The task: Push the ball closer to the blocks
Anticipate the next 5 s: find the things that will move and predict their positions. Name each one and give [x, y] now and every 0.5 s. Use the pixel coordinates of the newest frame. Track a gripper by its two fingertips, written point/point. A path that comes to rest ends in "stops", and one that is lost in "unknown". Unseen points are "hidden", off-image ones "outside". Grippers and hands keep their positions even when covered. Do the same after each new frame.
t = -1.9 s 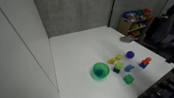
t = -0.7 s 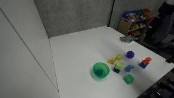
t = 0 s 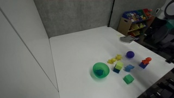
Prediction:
purple spiky ball: [130, 54] [130, 54] [130, 54] [130, 54] [130, 54] [130, 54] [130, 55] [129, 55] [128, 56] [128, 56] [126, 55]
gripper: [152, 35]/[145, 38] [151, 38]/[144, 41] [146, 42]/[139, 44] [139, 45]/[134, 48] [136, 46]/[130, 49] [137, 48]/[132, 51] [136, 49]/[131, 52] [136, 49]/[131, 52] [137, 49]/[132, 53] [136, 50]/[131, 54] [136, 46]/[131, 50]

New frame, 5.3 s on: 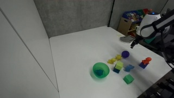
purple spiky ball: [125, 54] [127, 55] [128, 56] [128, 57] [127, 57] [127, 59] [126, 60] stops
gripper: [136, 45]/[132, 48] [136, 45]/[131, 49] [133, 47]/[128, 51] [132, 49]/[127, 52] [134, 50]/[130, 54] [134, 52]/[130, 56] [133, 53]/[129, 57] [131, 54]/[128, 59] [132, 50]/[129, 55] [139, 43]/[135, 48] [150, 36]/[144, 40]

